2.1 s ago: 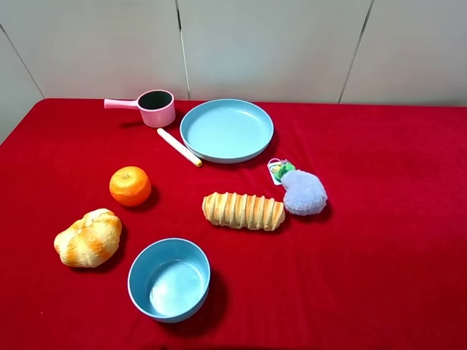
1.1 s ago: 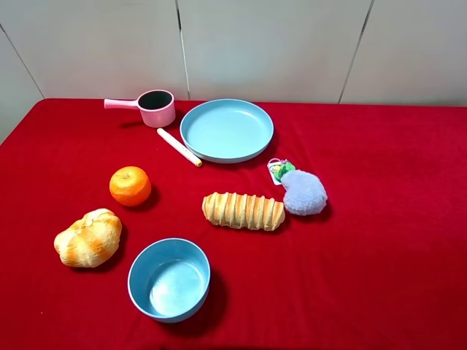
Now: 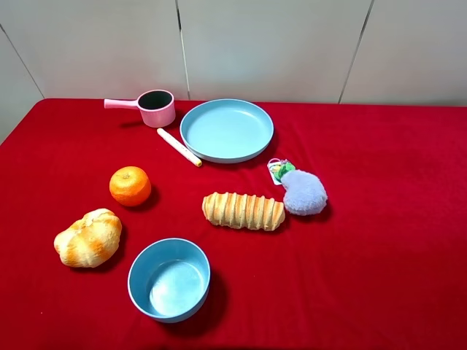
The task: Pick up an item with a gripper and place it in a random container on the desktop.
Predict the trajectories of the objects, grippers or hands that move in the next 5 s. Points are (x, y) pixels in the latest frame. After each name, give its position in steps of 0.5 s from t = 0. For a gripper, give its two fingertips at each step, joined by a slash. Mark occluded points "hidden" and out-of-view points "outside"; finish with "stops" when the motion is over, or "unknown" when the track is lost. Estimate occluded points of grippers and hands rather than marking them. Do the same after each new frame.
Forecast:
black robot gripper: outside outside (53, 163)/(42, 143) (65, 165)/(55, 146) (91, 176)/(85, 158) (103, 186)/(100, 168) (118, 193)/(114, 171) (139, 204)/(129, 178) (154, 204)/(136, 175) (149, 201)/(136, 179) (149, 200)/(136, 179)

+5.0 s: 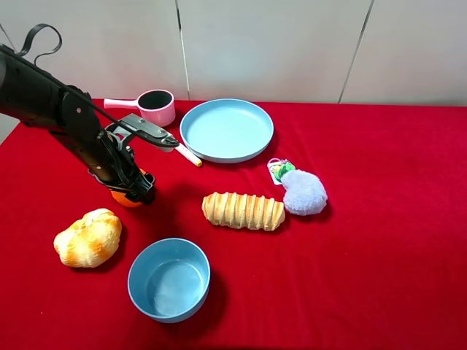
orange mandarin: (131, 187) (130, 185) (123, 166) (118, 149) (126, 103) (167, 95) (204, 104) (220, 109) (222, 116) (222, 118) (218, 128)
black robot gripper: (149, 201)/(136, 179) (149, 199)/(136, 178) (146, 181)/(131, 160) (145, 161)/(127, 143) (156, 113)/(131, 96) (193, 106)/(167, 90) (225, 116)/(200, 100) (238, 120)/(214, 104) (239, 127)/(216, 110) (239, 129)/(215, 113) (240, 131)/(208, 112)

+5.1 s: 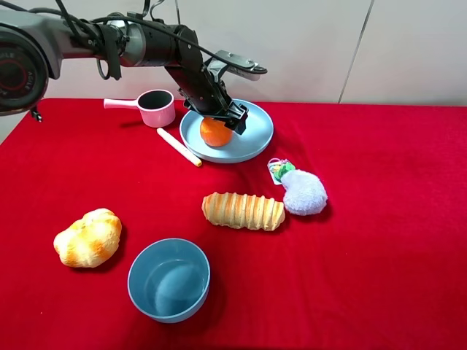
black robot gripper: (241, 132)/(206, 112) (238, 125)/(202, 106) (234, 115)/(197, 98) (217, 87)/(176, 72) (184, 72)/(138, 56) (126, 81)/(79, 59) (66, 102)/(24, 78) (6, 170)/(0, 157) outside outside outside

